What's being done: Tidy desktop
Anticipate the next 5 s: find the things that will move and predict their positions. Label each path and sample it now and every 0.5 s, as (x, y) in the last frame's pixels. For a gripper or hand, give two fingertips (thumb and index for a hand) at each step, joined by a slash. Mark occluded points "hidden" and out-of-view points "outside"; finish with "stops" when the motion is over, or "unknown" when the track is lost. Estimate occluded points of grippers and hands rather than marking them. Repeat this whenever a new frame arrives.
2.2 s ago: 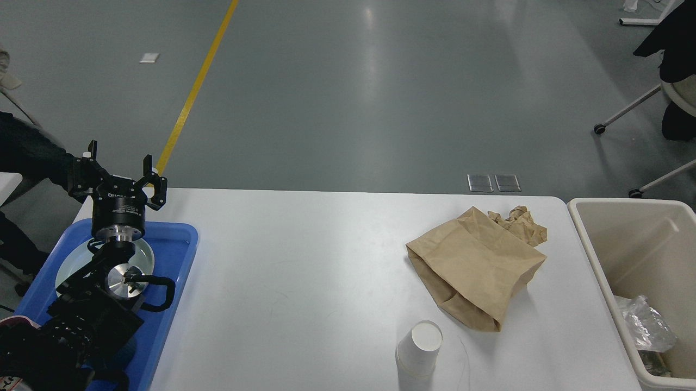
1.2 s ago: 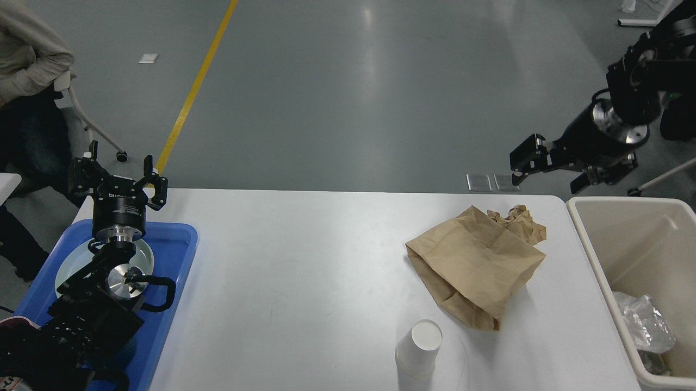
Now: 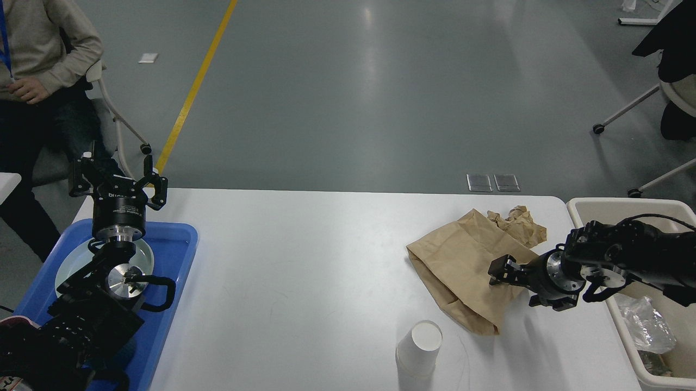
brown paper bag: (473, 270) (473, 269) (481, 223) (539, 181) (655, 245) (667, 313) (663, 328) stops
white paper cup: (419, 349) (419, 349) (419, 349) (419, 349) (419, 349) (419, 349) (419, 349) (419, 349) (421, 349) (430, 350) (436, 352)
hand on the left: outside outside outside (5, 163)/(1, 171) outside outside outside (23, 166)/(11, 173) (54, 171)/(42, 178) (120, 177)/(105, 185) (163, 181)/(146, 189)
hand on the right: (15, 79)/(9, 89) (54, 78)/(46, 89) (75, 75)/(68, 86) (86, 78)/(79, 88) (98, 83)/(90, 93) (119, 90)/(111, 101) (153, 95)/(147, 105) (193, 100)/(186, 110) (225, 106)/(218, 116) (241, 116)/(232, 125) (252, 123)/(241, 130)
robot's right gripper: (492, 282)/(520, 297) (491, 290)/(491, 290) (504, 247)/(504, 247) (592, 158)/(592, 158) outside (638, 257)/(680, 289) (489, 185)/(541, 195) (423, 304)/(471, 303) (403, 336)/(450, 335) (410, 337)/(442, 338) (431, 342)/(431, 342)

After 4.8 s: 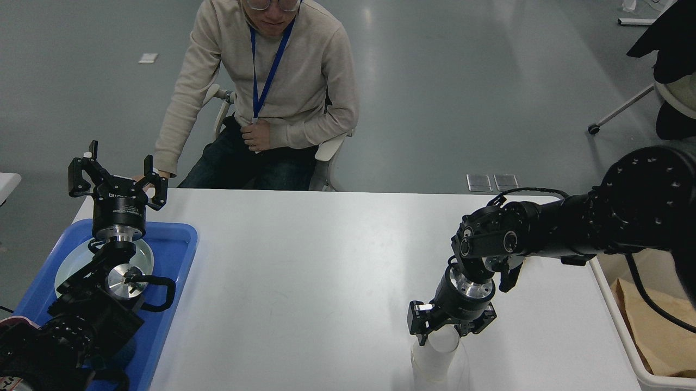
white paper cup: (435, 351) (441, 329) (505, 199) (618, 204) (630, 278) hidden hidden hidden hidden hidden hidden
hand on the left: (163, 181)/(146, 189) (160, 182)/(138, 181) (157, 182)/(135, 178) (158, 182)/(138, 181) (156, 182)/(135, 178) stops
hand on the right: (251, 123)/(241, 130) (251, 119)/(241, 127) (247, 113)/(238, 122) (250, 113)/(238, 125) (260, 111)/(250, 124) stops
robot's right gripper: (424, 342)/(435, 342) (433, 326)/(433, 326) (498, 177)/(498, 177) (631, 189)/(635, 190) (663, 250)/outside (609, 187)/(656, 206) (495, 146)/(545, 152) (484, 208)/(526, 213) (504, 219)/(545, 225) (524, 228)/(524, 228) (515, 228)/(515, 228)

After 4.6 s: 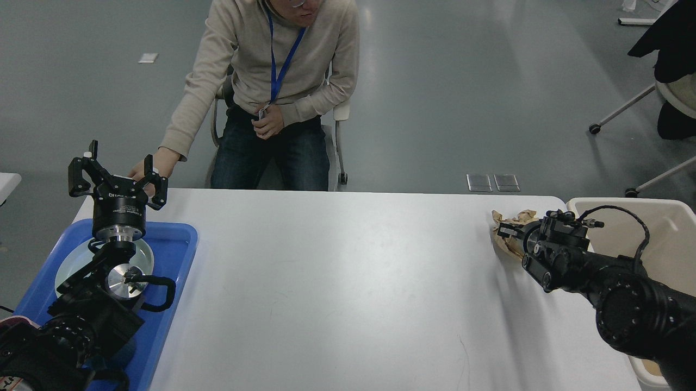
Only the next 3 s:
crumpled brown paper: (519, 235) (527, 221) (542, 191) (608, 148) (670, 253) hidden hidden
robot's right gripper: (523, 229)/(523, 229) (517, 226)/(517, 226) (543, 179)/(543, 179) (633, 145)/(633, 145) (676, 228)/outside (643, 174)/(658, 213) (575, 111)/(547, 147)

